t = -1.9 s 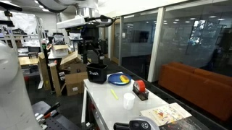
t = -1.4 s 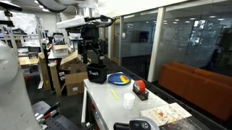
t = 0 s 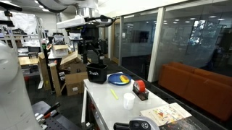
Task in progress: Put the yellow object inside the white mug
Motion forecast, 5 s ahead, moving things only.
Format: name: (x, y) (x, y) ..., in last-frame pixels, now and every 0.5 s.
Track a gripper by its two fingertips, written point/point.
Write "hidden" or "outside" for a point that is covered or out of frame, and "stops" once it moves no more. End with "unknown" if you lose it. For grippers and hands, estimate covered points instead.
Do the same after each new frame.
gripper: (101, 64)/(87, 63) (101, 64)/(87, 63) (101, 64)/(87, 63) (101, 64)/(87, 63) (102, 62)/(90, 62) (98, 63)/(91, 61) (103, 64)/(99, 62) (108, 68)/(107, 65) (108, 74)/(109, 71) (107, 77)/(110, 73) (107, 75)/(109, 72)

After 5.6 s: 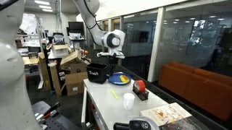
yellow highlighter: (115, 94) (115, 94) (115, 94) (115, 94) (115, 94) (115, 94) (115, 94) (116, 94) (117, 88) (118, 84) (121, 83)
gripper: (108, 79)/(111, 76) (109, 85)/(113, 82) (111, 90)/(116, 87) (112, 92)/(118, 90) (112, 96)/(118, 93) (114, 95)/(119, 93) (117, 95)/(118, 94) (117, 95)/(118, 95) (119, 89)/(119, 89) (120, 84)/(121, 84) (123, 84)/(123, 83)

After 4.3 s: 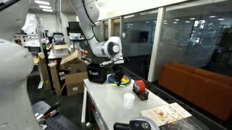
yellow highlighter: (117, 85) (120, 84) (123, 83) (126, 81) (128, 83) (128, 85) (128, 86) (130, 87) (132, 87) (134, 88) (134, 90)
gripper: (119, 86)/(120, 85) (122, 84)/(123, 83) (124, 83)/(125, 83) (128, 81)/(128, 80) (129, 82)/(130, 82) (131, 84)/(132, 84) (129, 86)/(130, 86) (132, 86)/(132, 85) (134, 86)/(135, 85) (135, 87)/(136, 87) (136, 89)/(136, 88)

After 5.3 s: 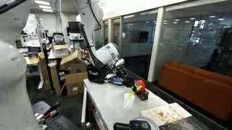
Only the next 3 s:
yellow highlighter: (134, 92) (132, 98) stops
gripper: (136, 91)/(136, 90) (136, 92)/(137, 90) (135, 90)/(138, 87) (131, 83)/(133, 79) (126, 83)/(128, 80) (123, 79)/(123, 76) (121, 76)/(118, 72)

